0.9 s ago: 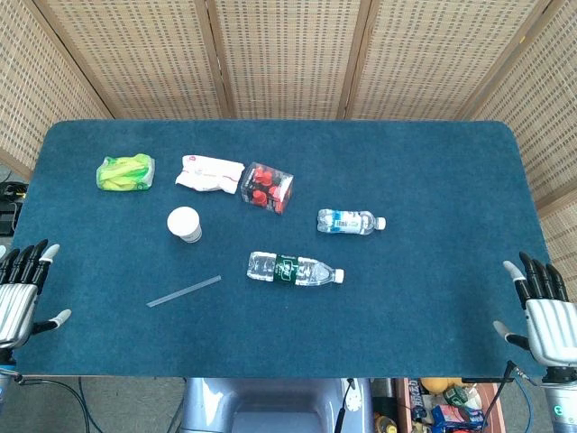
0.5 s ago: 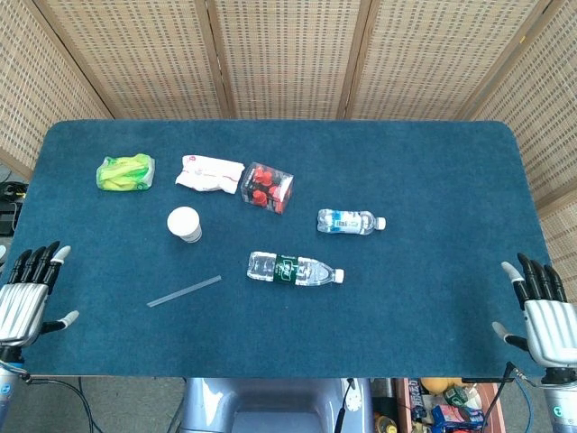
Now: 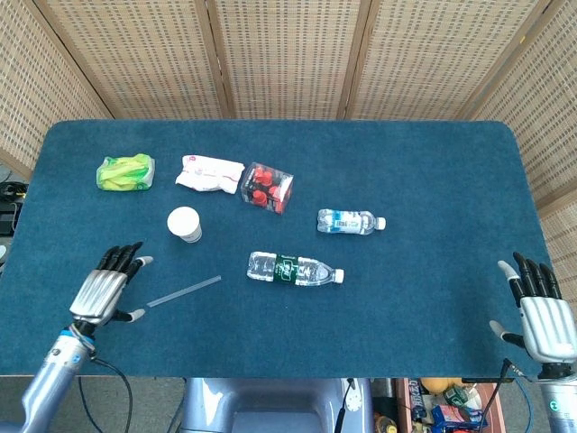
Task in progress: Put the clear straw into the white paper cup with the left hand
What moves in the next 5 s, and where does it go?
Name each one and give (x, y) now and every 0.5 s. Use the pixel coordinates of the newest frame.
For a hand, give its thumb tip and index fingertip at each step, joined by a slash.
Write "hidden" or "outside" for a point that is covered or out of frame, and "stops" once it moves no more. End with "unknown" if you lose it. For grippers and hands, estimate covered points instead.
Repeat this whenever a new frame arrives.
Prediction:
clear straw: (184, 291) (184, 291) (184, 291) (184, 291) (184, 292) (184, 293) (187, 291) (200, 288) (200, 258) (177, 221) (159, 205)
left robot hand: (143, 311)/(151, 259) (198, 308)/(206, 272) (208, 296)/(212, 271) (214, 288)/(216, 271) (217, 288)/(217, 274) (219, 289)/(218, 279) (222, 289)/(222, 284) (234, 288)/(234, 283) (232, 256)/(231, 252) (197, 207)/(195, 201) (163, 190)/(159, 186)

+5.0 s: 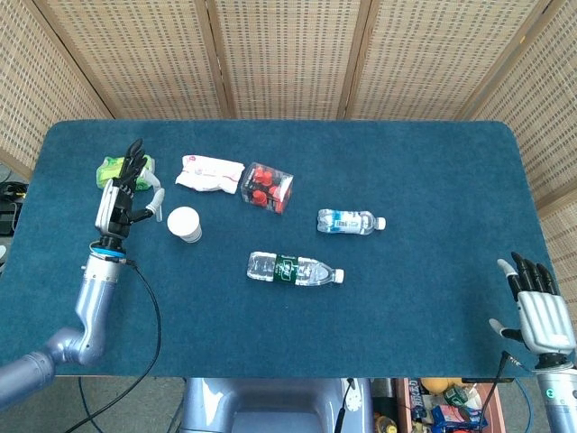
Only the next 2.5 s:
clear straw: (159, 205) (177, 209) (185, 214) (192, 215) (194, 222) (194, 224)
left robot hand: (163, 190)/(159, 186) (183, 194)/(179, 189) (191, 198)/(188, 194) (195, 207)/(180, 170) (183, 221)/(158, 157) (130, 261)/(113, 192)

